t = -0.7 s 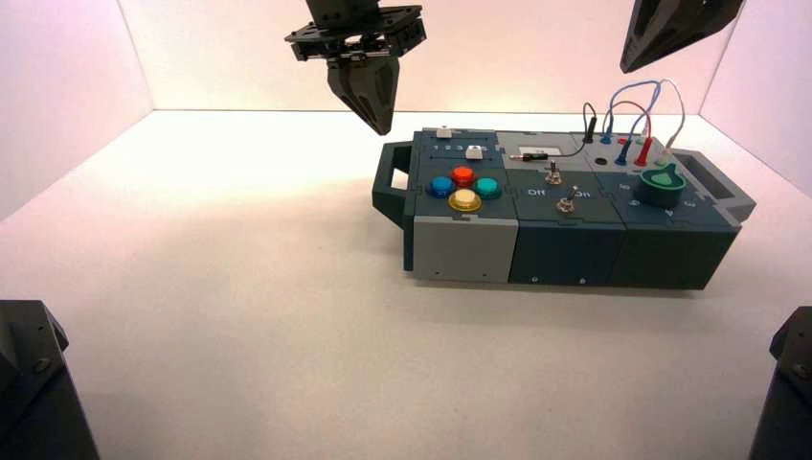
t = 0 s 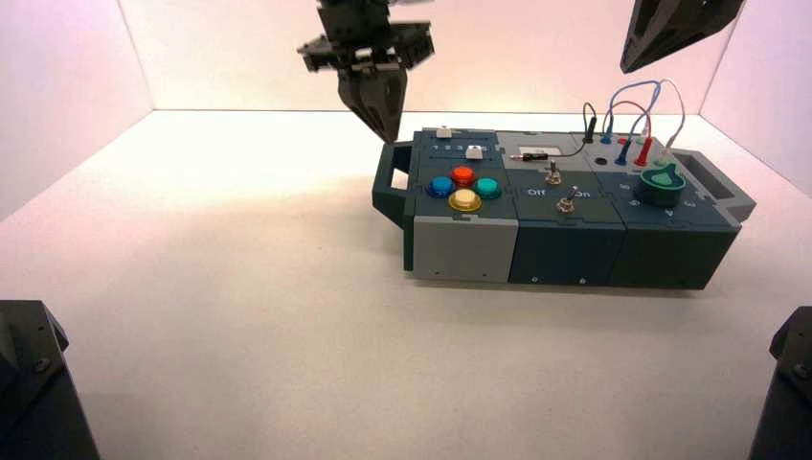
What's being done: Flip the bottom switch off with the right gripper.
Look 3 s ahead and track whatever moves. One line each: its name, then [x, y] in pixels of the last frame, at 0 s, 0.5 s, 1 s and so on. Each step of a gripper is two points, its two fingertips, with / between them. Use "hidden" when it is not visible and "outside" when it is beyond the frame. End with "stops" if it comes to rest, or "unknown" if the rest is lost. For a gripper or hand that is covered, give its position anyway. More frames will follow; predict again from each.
robot's left gripper: [390, 134]/[390, 134] [399, 151]/[399, 151] [402, 166]/[402, 166] stops
robot's right gripper: [642, 53]/[643, 53] [640, 72]/[641, 72] [627, 123]/[628, 123] [626, 171]/[627, 171] [603, 190]/[604, 190] [571, 184]/[571, 184] [570, 177]/[570, 177]

